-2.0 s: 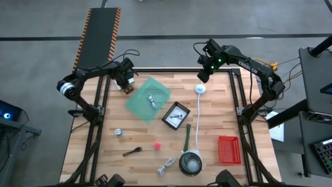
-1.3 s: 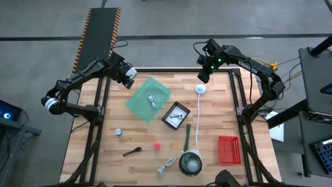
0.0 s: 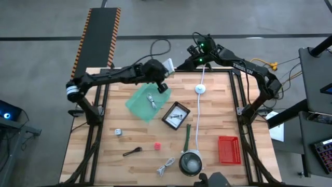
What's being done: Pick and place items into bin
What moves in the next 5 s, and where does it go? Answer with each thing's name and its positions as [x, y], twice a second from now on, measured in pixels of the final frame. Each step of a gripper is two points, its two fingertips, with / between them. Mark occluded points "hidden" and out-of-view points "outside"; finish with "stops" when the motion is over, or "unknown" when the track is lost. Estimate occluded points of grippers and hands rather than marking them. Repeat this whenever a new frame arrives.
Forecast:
white packaged adapter box: [165, 69] [172, 66] [174, 66] [175, 66] [179, 78] [182, 90] [182, 100] [180, 109] [178, 113] stops
robot's left gripper: [165, 76]/[165, 76] [171, 74]/[171, 74] [173, 74]/[173, 74] [174, 75]/[174, 75] [173, 74]/[173, 75] [165, 69]/[167, 73] [163, 66]/[165, 70] stops
robot's right gripper: [177, 69]/[179, 68] [177, 67]/[179, 66] [177, 66]/[179, 65] [178, 65]/[179, 65] [178, 67]/[178, 66] [184, 80]/[184, 80] [189, 100]/[189, 100] [184, 106]/[184, 106] [182, 108]/[182, 108] [180, 110]/[180, 110] [178, 112]/[179, 111]

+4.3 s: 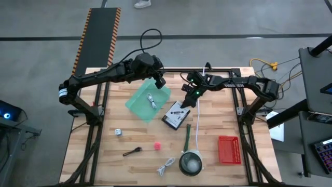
robot's left gripper: [162, 66]/[165, 70] [162, 66]/[165, 70] [162, 66]/[165, 70] [162, 66]/[165, 70] [156, 72]/[159, 76] [144, 93]/[146, 96] [142, 101]/[143, 108] [139, 123]/[141, 131] [137, 144]/[139, 152] [133, 150]/[135, 157] [133, 150]/[135, 156]
robot's right gripper: [180, 108]/[180, 107] [179, 112]/[179, 111] [178, 112]/[179, 111] [176, 109]/[176, 108] [179, 97]/[178, 95] [188, 78]/[188, 73] [192, 62]/[194, 56] stops

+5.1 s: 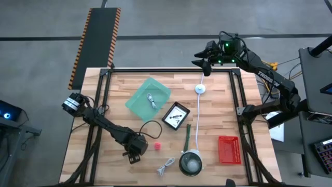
bundled black cable: [132, 151] [133, 151] [136, 138] [142, 114] [147, 108] [146, 110] stops
robot's left gripper: [133, 150]/[135, 156] [134, 152]/[134, 152] [144, 140]/[144, 140] [151, 109]/[151, 109] [148, 105]/[148, 105] [147, 104]/[151, 104] [164, 104]/[167, 108] [163, 104]/[166, 108] [162, 105]/[165, 109] stops
robot's right gripper: [192, 62]/[194, 57] [192, 62]/[194, 57] [192, 62]/[194, 57] [192, 62]/[194, 57] [192, 63]/[194, 58] [192, 63]/[194, 58] [194, 71]/[195, 65] [196, 99]/[192, 92] [197, 113]/[191, 108] [195, 121]/[189, 117] [193, 125]/[188, 122]

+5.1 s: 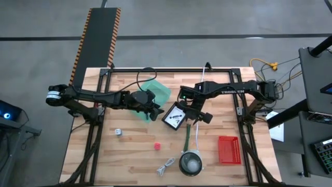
bundled green cable: [187, 138] [187, 138] [187, 138] [186, 138] [185, 137] [184, 130] [182, 113] [179, 102] [175, 100] [172, 98] [172, 97]
robot's left gripper: [160, 106]/[164, 110] [160, 106]/[164, 110] [160, 106]/[164, 110] [160, 106]/[164, 110] [160, 106]/[164, 110] [160, 106]/[164, 110] [163, 105]/[166, 109] [167, 102]/[170, 106] [165, 99]/[169, 107] [165, 96]/[170, 103] [170, 97]/[172, 101]
robot's right gripper: [193, 125]/[187, 122] [194, 130]/[187, 127] [191, 130]/[185, 127] [192, 131]/[186, 129] [189, 130]/[187, 129] [188, 124]/[188, 123] [187, 103]/[187, 103] [187, 96]/[187, 96] [186, 94]/[186, 94] [184, 92]/[184, 92] [184, 92]/[184, 92]

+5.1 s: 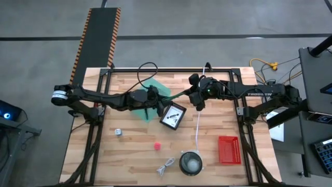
bundled green cable: [172, 97] [172, 95] [166, 89] [153, 79] [147, 85] [150, 101] stops
robot's left gripper: [170, 98]/[172, 100] [172, 97]/[173, 98] [168, 87]/[169, 88] [150, 81]/[150, 81] [143, 87]/[144, 87] [143, 88]/[147, 90] [163, 103]/[164, 106] [168, 142]/[170, 143] [162, 159]/[166, 161] [163, 168]/[167, 170] [160, 171]/[164, 173]
robot's right gripper: [184, 92]/[184, 92] [183, 92]/[183, 91] [184, 93]/[184, 88] [187, 91]/[187, 85] [187, 90]/[187, 85] [187, 91]/[187, 85] [189, 86]/[189, 81] [191, 82]/[192, 77] stops

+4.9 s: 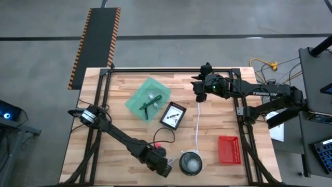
bundled white cable: [166, 166] [164, 166] [163, 165] [160, 151] [157, 134] [155, 117] [151, 109] [147, 103] [143, 97] stops
robot's left gripper: [160, 171]/[164, 173] [159, 170]/[163, 172] [157, 172]/[159, 174] [158, 174]/[158, 174] [164, 155]/[164, 155] [154, 118]/[154, 118] [152, 94]/[152, 94] [142, 89]/[142, 89] [138, 94]/[138, 94] [136, 92]/[140, 96] [139, 88]/[144, 93]

